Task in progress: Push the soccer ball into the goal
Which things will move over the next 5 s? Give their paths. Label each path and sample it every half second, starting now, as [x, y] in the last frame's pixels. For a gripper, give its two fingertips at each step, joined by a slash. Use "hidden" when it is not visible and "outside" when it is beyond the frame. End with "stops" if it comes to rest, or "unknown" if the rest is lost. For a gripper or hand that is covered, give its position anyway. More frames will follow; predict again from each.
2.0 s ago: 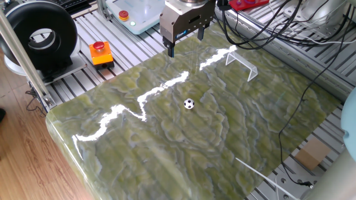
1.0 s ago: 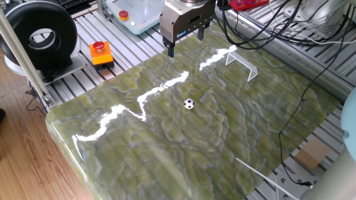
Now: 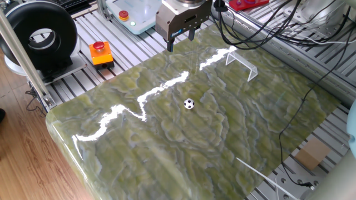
gripper: [179, 42]/[181, 41] [178, 41]/[180, 41] [178, 41]/[180, 40] [179, 41]/[180, 40] [179, 42]/[181, 41] [177, 44]/[179, 43] [179, 44]/[181, 43] [180, 45]/[182, 44] [180, 45]/[182, 44] [180, 44]/[182, 43] [180, 49]/[182, 48]

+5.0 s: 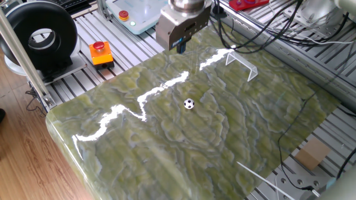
gripper: [180, 49]/[182, 48] [176, 67]/[178, 66] [182, 80]/[184, 79] [182, 66]/[184, 65] [184, 53]/[186, 52] [184, 52]/[186, 51] [176, 53]/[178, 52] [179, 51]/[181, 50] [151, 74]/[153, 72] [144, 90]/[147, 88] [152, 94]/[155, 93]

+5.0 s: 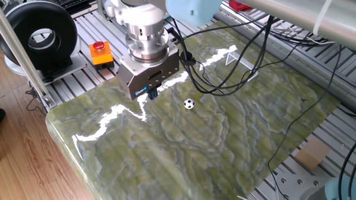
gripper: [153, 94]/[155, 93] [159, 99]/[161, 98] [163, 101]/[165, 99] [159, 99]/[161, 98] [156, 98]/[158, 97] [156, 101]/[158, 100] [154, 107]/[156, 106] [162, 116]/[164, 115] stops

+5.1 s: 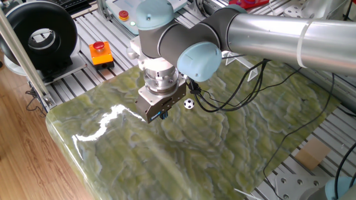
gripper: [164, 115]/[166, 114] [161, 116]/[162, 115] [158, 119]/[160, 118] [154, 120]/[156, 119] [156, 119]/[158, 118] [159, 111]/[161, 110] [169, 102]/[171, 101] [178, 100]/[180, 99] [177, 104]/[179, 102] [175, 107]/[177, 106] [174, 111]/[176, 109]

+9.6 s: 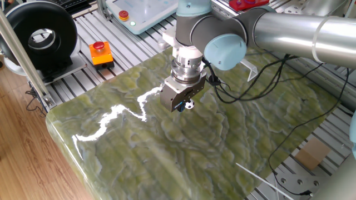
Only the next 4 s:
small soccer ball: [189, 104] [204, 90] [219, 76] [231, 65] stops
gripper: [180, 108]/[182, 107] [173, 108]/[175, 107] [153, 113]/[155, 113] [163, 109]/[164, 108] [156, 105]/[158, 104] [151, 89]/[153, 89] [152, 72]/[154, 71] [159, 61]/[161, 60] [163, 55]/[165, 54]

